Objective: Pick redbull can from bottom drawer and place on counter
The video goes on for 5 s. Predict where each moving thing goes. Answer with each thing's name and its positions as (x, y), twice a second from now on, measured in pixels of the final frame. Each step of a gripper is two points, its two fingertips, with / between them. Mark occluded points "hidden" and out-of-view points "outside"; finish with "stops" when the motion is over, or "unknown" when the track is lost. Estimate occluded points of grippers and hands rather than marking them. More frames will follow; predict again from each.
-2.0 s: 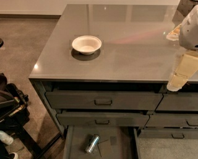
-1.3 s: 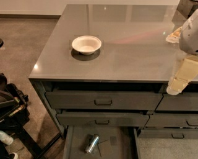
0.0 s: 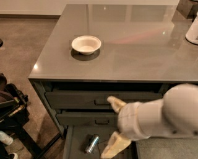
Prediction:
robot gripper: (108, 99)/(102, 157) (102, 109)/(95, 158) (98, 115)/(94, 158) (98, 115)/(93, 157) (99, 115)/(92, 156) (99, 115)/(92, 154) (99, 116)/(92, 154) (101, 118)/(94, 155) (102, 121)/(95, 155) (101, 126)/(93, 157) (100, 130)/(91, 158)

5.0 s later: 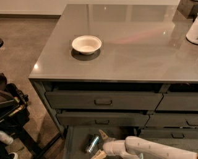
robot gripper: (100, 130)/(91, 158) (99, 130)/(91, 158) (98, 129)/(90, 157) (97, 129)/(90, 157) (96, 129)/(89, 156) (96, 129)/(88, 155) (96, 130)/(87, 155) (96, 130)/(86, 154) (95, 131)/(86, 155) (95, 131)/(86, 154) (94, 132)/(86, 153)

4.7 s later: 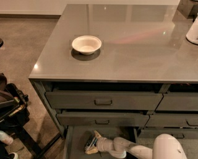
silver and blue Red Bull can: (91, 143) (91, 144) (91, 145) (92, 146) (93, 147) (99, 148) (104, 149) (106, 148) (106, 146) (107, 142) (108, 137)
robot gripper: (95, 131)/(86, 152) (93, 133)/(86, 153) (93, 134)/(87, 154) (93, 135)/(87, 155) (93, 135)/(88, 157) (100, 136)/(95, 158) (106, 137)/(100, 158) (108, 136)/(102, 158) (108, 133)/(103, 158) (109, 129)/(103, 156) (110, 123)/(104, 152)

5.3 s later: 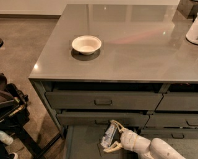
silver and blue Red Bull can: (109, 135) (107, 132) (104, 127) (103, 123) (102, 122) (101, 114) (99, 111) (101, 107) (106, 94) (110, 85) (113, 76)
robot gripper: (111, 121)/(104, 151) (110, 117)/(102, 148) (106, 111)/(99, 145) (104, 106)/(97, 142) (102, 104)/(97, 141) (98, 94)/(97, 135) (95, 91)/(96, 134) (96, 86)/(99, 130) (100, 72)/(105, 119) (101, 62)/(110, 110) (103, 53)/(114, 100)

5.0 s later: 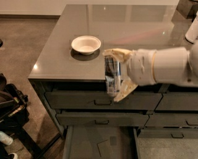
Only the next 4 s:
silver and blue Red Bull can: (113, 76) (114, 64) (114, 60) (117, 56) (120, 52) (121, 54) (120, 55) stops
robot gripper: (103, 53)/(114, 100) (104, 43)/(117, 88) (105, 39)/(118, 84) (108, 36)/(121, 78) (112, 34)/(123, 71) (113, 37)/(124, 72) (114, 38)/(124, 73) (114, 37)/(123, 73) (114, 37)/(122, 72)

